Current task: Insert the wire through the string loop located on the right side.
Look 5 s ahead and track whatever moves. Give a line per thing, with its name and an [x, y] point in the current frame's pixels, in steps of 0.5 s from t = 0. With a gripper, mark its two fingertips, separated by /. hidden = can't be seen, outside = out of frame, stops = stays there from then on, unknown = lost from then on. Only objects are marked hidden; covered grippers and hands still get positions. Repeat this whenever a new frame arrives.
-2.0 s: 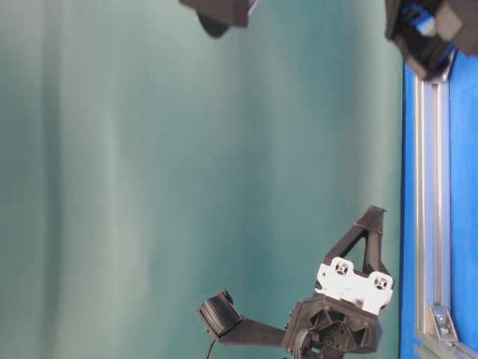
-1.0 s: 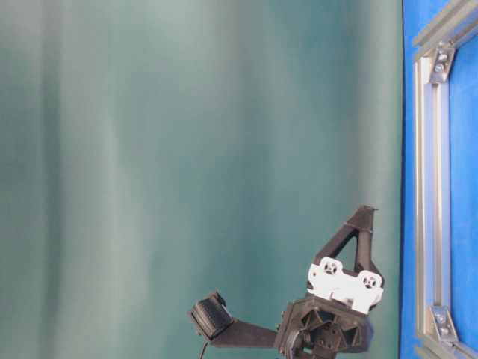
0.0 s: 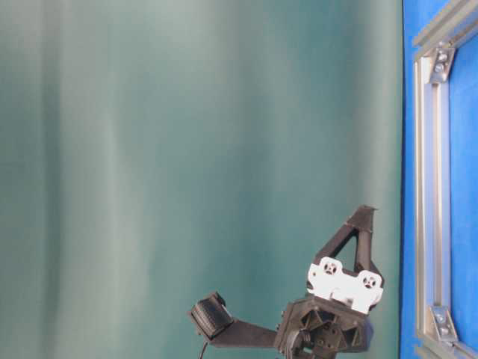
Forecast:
left gripper: [374, 208]/[372, 207] [374, 208]/[372, 207] [375, 207]/[372, 207] [375, 207]/[373, 206] [376, 206]/[373, 205] [376, 205]/[374, 204] [377, 204]/[375, 203] [422, 196]/[418, 194] [458, 178]/[452, 176] [470, 159]/[463, 156] outside

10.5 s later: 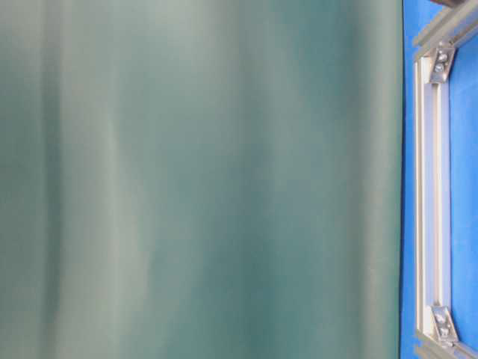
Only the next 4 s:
right gripper: [459, 4]/[456, 5] [459, 4]/[456, 6] [444, 11]/[440, 14] [374, 34]/[371, 37] [348, 39]/[344, 41] [338, 40]/[334, 43] stops

